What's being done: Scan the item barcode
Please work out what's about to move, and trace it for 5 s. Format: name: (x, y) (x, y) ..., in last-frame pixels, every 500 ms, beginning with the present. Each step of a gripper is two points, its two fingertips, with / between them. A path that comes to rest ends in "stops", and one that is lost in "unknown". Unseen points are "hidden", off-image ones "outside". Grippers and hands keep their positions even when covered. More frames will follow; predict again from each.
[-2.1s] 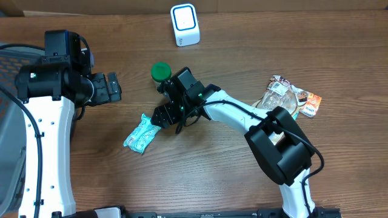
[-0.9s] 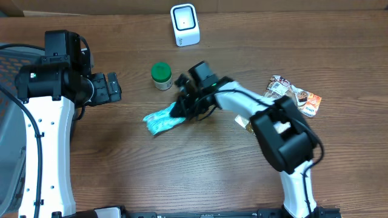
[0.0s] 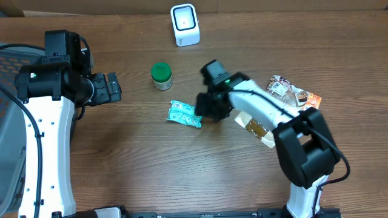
teal wipes packet: (185, 114) (185, 114) (182, 111) (187, 99) (213, 87) (218, 84) hidden hidden hidden (190, 10) (187, 8)
robot's right gripper: (198, 113)/(209, 114) (190, 118)/(199, 120) (191, 116)/(192, 116) (195, 103)/(196, 103) (223, 95)/(223, 95) (227, 91)/(228, 92) (222, 11)/(223, 11) outside (200, 6)/(200, 6) (198, 11)/(198, 10) (193, 8)/(193, 7)

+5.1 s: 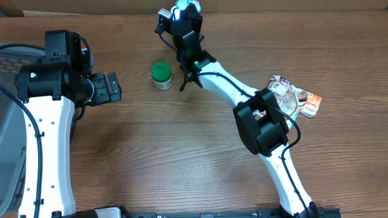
teal wipes packet: (187, 8) (191, 13) (237, 52) (278, 93) (282, 108) (283, 107) (283, 105) stops
robot's right gripper: (194, 8)/(194, 8) (200, 14)/(200, 14) (248, 47)/(249, 47) (286, 97)/(286, 97) (286, 103)/(301, 111) (191, 67)/(217, 64) (159, 81)/(184, 74) (153, 73)/(176, 64) (149, 80)/(169, 69) (152, 80)/(167, 71) (171, 98)/(186, 90)

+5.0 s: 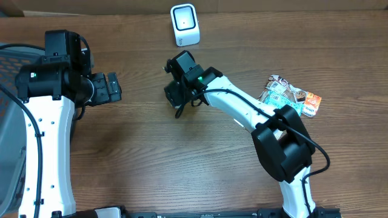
green-lidded jar: hidden (193, 114) (193, 114) (193, 114) (194, 114) (192, 112) (187, 110) (183, 108) stops
robot's right gripper: (171, 98)/(186, 90) (184, 130)/(206, 119) (186, 119)/(209, 103) (186, 124)/(198, 100) (188, 118)/(197, 95) (188, 115)/(195, 100) (177, 104)/(192, 98) (171, 102)/(196, 99) (167, 104)/(193, 93) (171, 110)/(192, 95) (169, 112)/(190, 96)

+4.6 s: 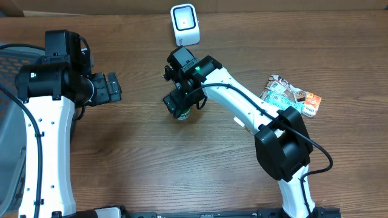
green-lidded jar: (181, 108) (181, 108) (181, 108) (182, 111) (182, 113) (178, 103) (194, 78) (188, 90) (181, 102) hidden (196, 2)
robot's right gripper: (172, 111)/(193, 96) (170, 113)/(190, 97) (170, 113)/(189, 98) (172, 110)/(186, 100) (174, 118)/(188, 109) (174, 99)/(183, 95) (207, 65)/(206, 67) (209, 64)/(208, 65) (178, 100)/(188, 93) (178, 73)/(193, 62) (185, 27)/(200, 14)

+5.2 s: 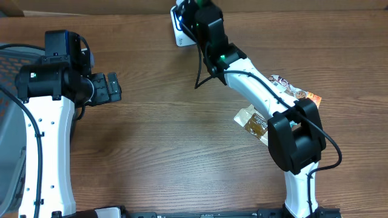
teal wipes packet: (283, 108) (283, 107) (283, 107) (284, 107) (283, 107) (282, 108) (285, 110) (290, 113) stops
green-lidded jar: (196, 2) (190, 5) (181, 13) (176, 18) hidden (230, 107) (241, 104) (257, 101) stops
beige and brown snack pouch: (271, 111) (271, 111) (271, 111) (271, 111) (271, 111) (271, 111) (274, 112) (278, 115) stops
robot's right gripper: (189, 12)/outside (187, 17)/(196, 3) (187, 24)/(192, 9) (164, 41)/(168, 26) (158, 80)/(170, 64) (201, 111)/(217, 103) (241, 96)/(258, 94) (247, 103)/(273, 103) (250, 90)/(278, 89) (246, 138)/(274, 125) (257, 143)/(288, 128)

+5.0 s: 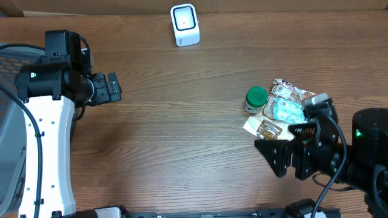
robot's left gripper: (80, 100)/(115, 92) (80, 100)/(115, 92) (80, 100)/(115, 92) (80, 100)/(115, 92) (80, 100)/(115, 92) (83, 99)/(118, 92) (62, 117)/(106, 110) (77, 123)/(115, 117) (93, 134)/(125, 130) stops
robot's right gripper: (257, 143)/(288, 128) (274, 111)/(309, 104) (259, 130)/(288, 121) stops

